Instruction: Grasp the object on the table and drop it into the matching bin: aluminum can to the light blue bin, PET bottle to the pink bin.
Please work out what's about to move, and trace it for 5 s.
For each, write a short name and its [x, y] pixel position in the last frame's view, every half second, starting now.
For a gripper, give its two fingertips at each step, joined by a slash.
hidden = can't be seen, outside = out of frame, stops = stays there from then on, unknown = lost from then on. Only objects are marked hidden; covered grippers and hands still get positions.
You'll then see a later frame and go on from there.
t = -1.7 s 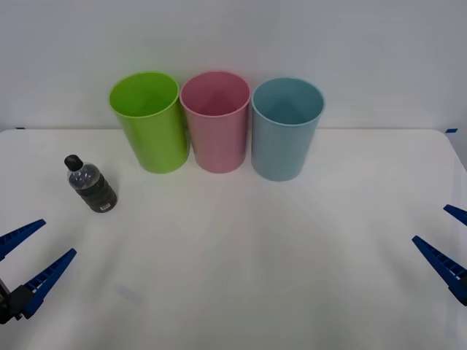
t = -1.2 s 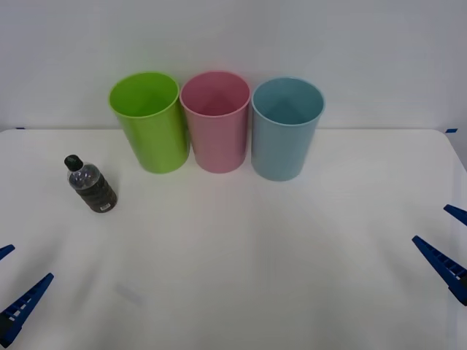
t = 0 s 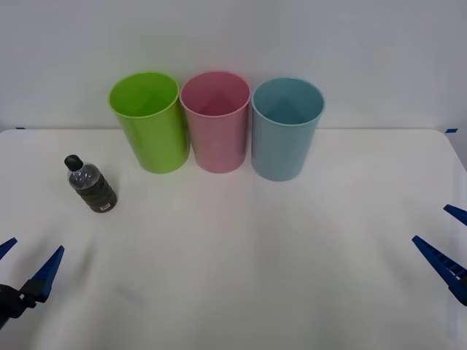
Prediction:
PET bottle with dark label and black cap: [92, 185] [92, 185] [92, 185] [92, 185] [92, 185] [92, 185] [92, 185] [92, 185] [86, 187] [70, 172] [60, 144]
robot's left gripper: [60, 250]/[16, 242] [79, 231]/[37, 224] [96, 218]/[56, 213] [107, 202]/[68, 198] [112, 189]/[74, 185] [117, 181]/[80, 177] [113, 180]/[87, 177] [105, 180]/[95, 179] [100, 181]/[89, 179] [89, 172]/[79, 170] [73, 133]/[62, 132]

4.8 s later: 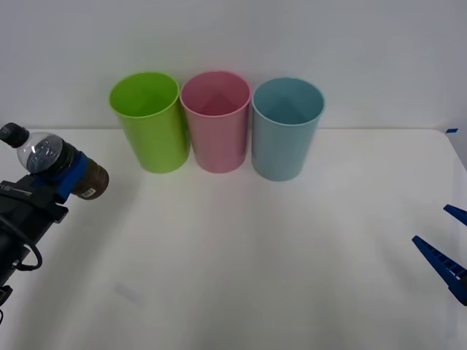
PET bottle with dark label and black cap: [61, 163] [60, 115] [112, 78] [168, 41] [187, 36] [197, 41] [210, 115] [218, 129] stops
robot's left gripper: [80, 152]/[70, 151] [77, 103]/[66, 103] [126, 53]/[114, 53] [183, 31]/[172, 30] [205, 27]/[193, 26] [209, 27]/[198, 26] [229, 30]/[186, 24] [224, 36]/[182, 31] [188, 54]/[148, 50] [127, 94]/[91, 86] [88, 160]/[57, 144]

